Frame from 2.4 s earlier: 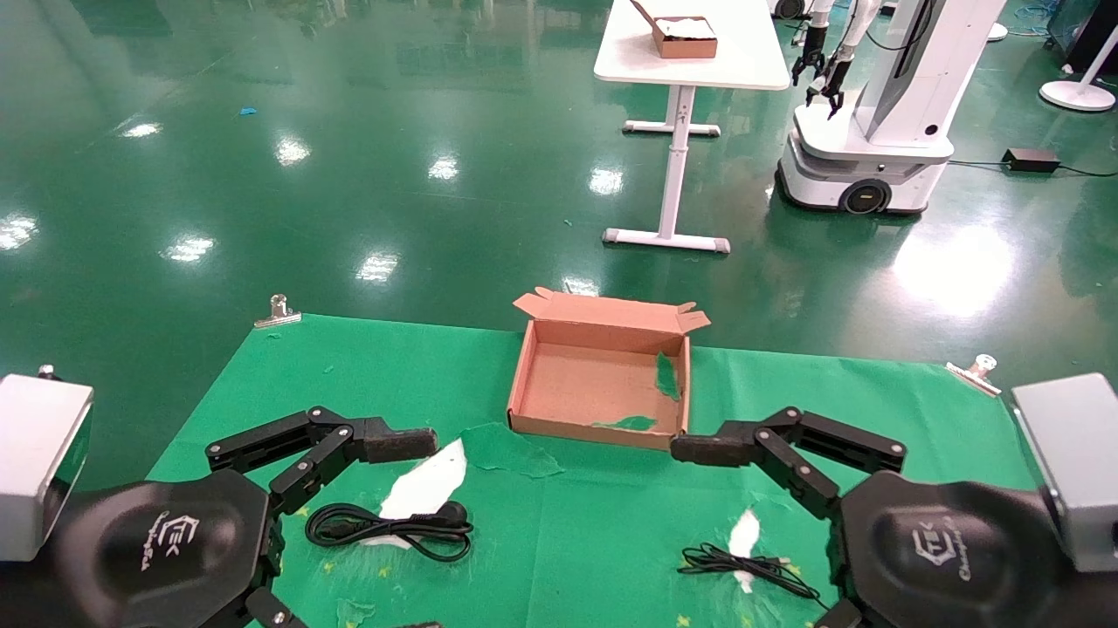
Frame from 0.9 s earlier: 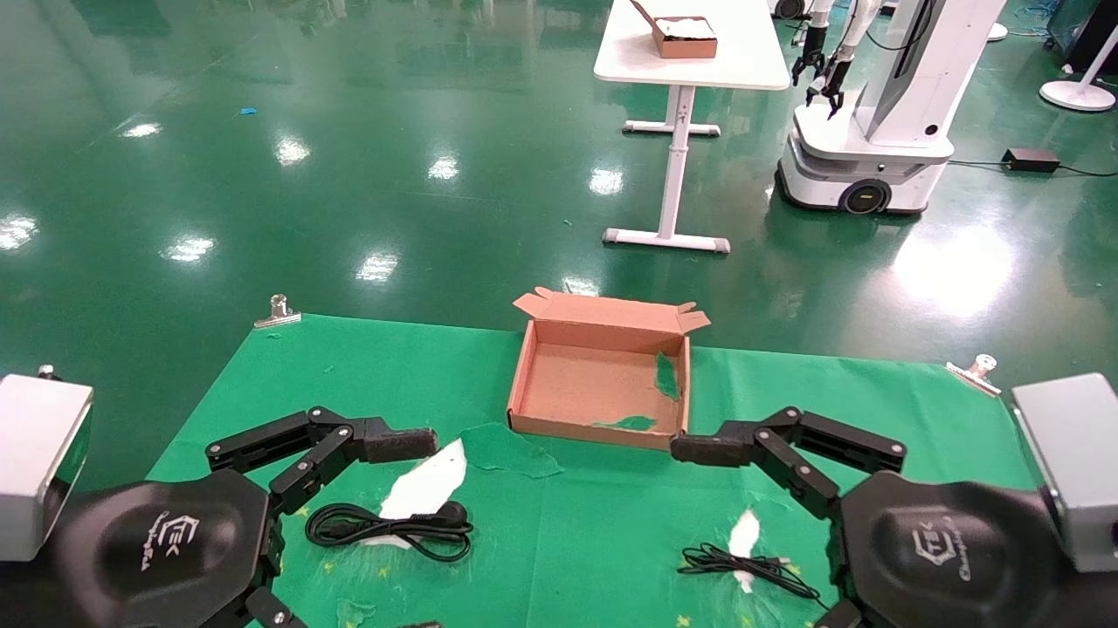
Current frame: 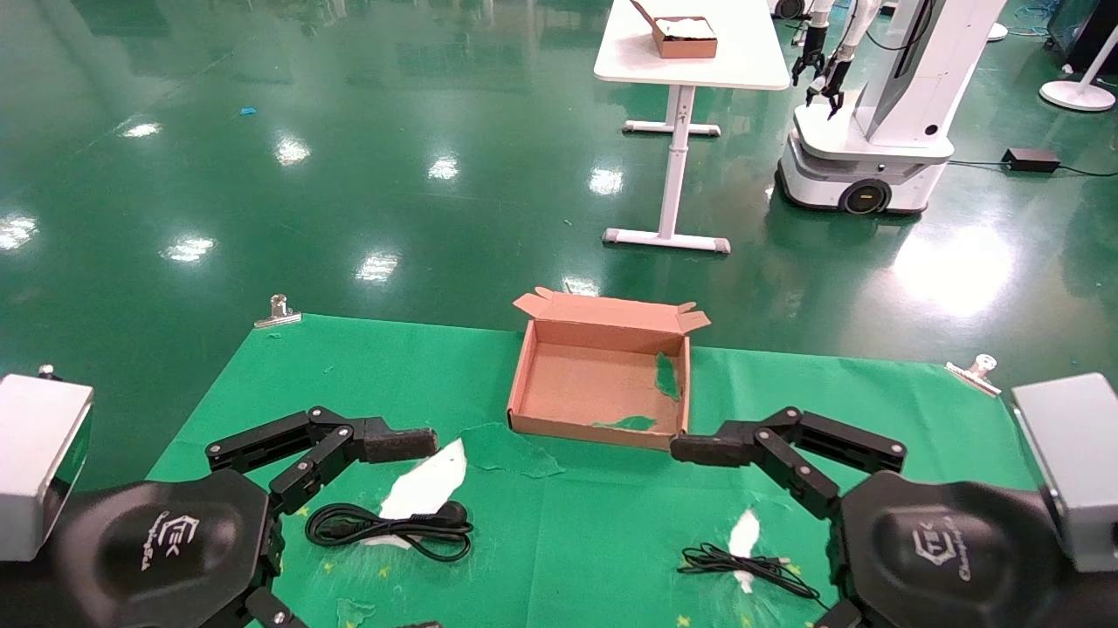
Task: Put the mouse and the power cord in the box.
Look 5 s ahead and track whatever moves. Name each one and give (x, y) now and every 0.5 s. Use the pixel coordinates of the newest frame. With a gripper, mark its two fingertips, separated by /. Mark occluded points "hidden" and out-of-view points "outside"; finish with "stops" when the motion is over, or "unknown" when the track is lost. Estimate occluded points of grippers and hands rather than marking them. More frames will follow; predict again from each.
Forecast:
robot's left gripper: (424, 619)/(421, 466) (424, 619)/(421, 466) (424, 619)/(421, 466) outside/(430, 496) outside/(421, 575) outside/(406, 544) (394, 554)/(391, 487) (390, 541)/(388, 477) stops
robot's right gripper: (682, 601)/(691, 450) (682, 601)/(691, 450) (682, 601)/(691, 450) (678, 615)/(688, 470) outside/(710, 544) outside/(714, 544) (705, 624)/(721, 532) outside/(741, 542) (747, 581)/(754, 508) (740, 564)/(746, 497) (739, 561)/(745, 499)

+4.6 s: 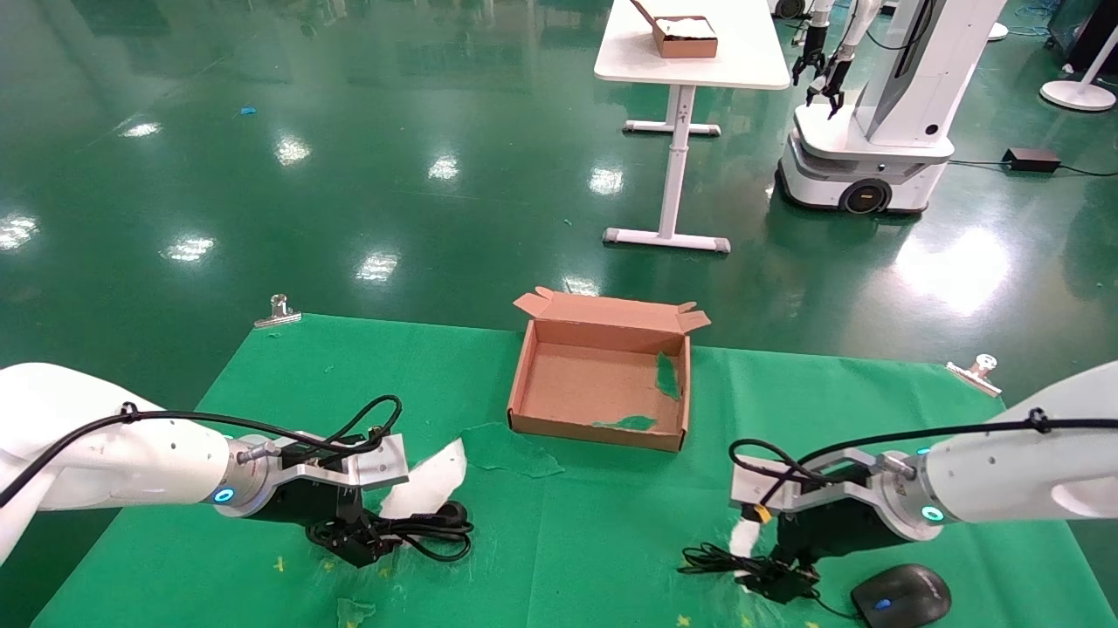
black coiled power cord: (390, 529) (391, 522) (391, 508) (391, 499) (449, 437) (608, 369) (617, 377) (608, 399) stops
black wired mouse: (900, 597) (900, 597) (900, 597) (898, 597) (903, 556) (878, 453) (883, 415) (833, 377) (597, 342) (573, 401) (578, 403)
robot's left gripper: (390, 539)/(388, 476) (392, 534)/(390, 479) (395, 522)/(394, 491) (397, 511)/(397, 500) (463, 447)/(462, 438) (598, 375)/(599, 367) (614, 375)/(616, 365) (537, 322)/(536, 297) (402, 303)/(386, 255) (399, 309)/(378, 251) (398, 309)/(377, 250)
robot's right gripper: (740, 563)/(747, 497) (738, 561)/(744, 501) (735, 550)/(739, 513) (734, 537)/(735, 525) (778, 432)/(779, 428) (860, 330)/(862, 327) (864, 300)/(866, 296) (782, 266)/(784, 262) (600, 264)/(601, 261) (600, 342)/(601, 339) (611, 352)/(614, 344)

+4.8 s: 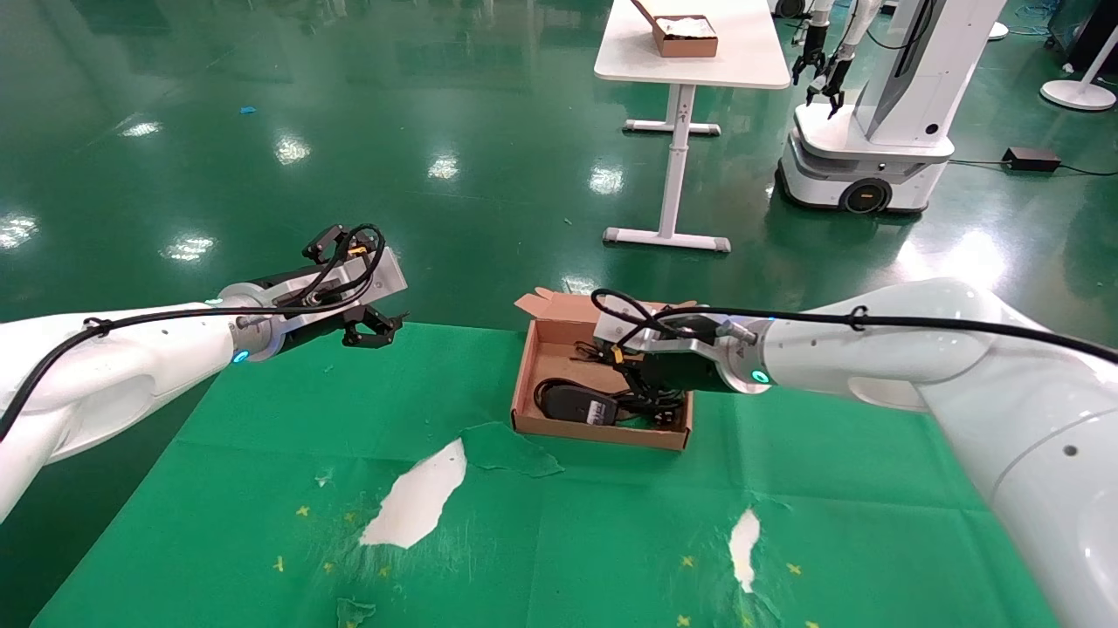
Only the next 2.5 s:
robot's left gripper: (397, 309)/(376, 250) (399, 309)/(378, 251) (399, 309)/(378, 250) (426, 328)/(400, 270) (471, 353)/(436, 295) (485, 379)/(447, 312)
robot's right gripper: (613, 352)/(614, 348) (604, 361)/(611, 343) (588, 390)/(610, 350) (593, 409)/(628, 350) (624, 451)/(655, 368) (673, 574)/(686, 435)

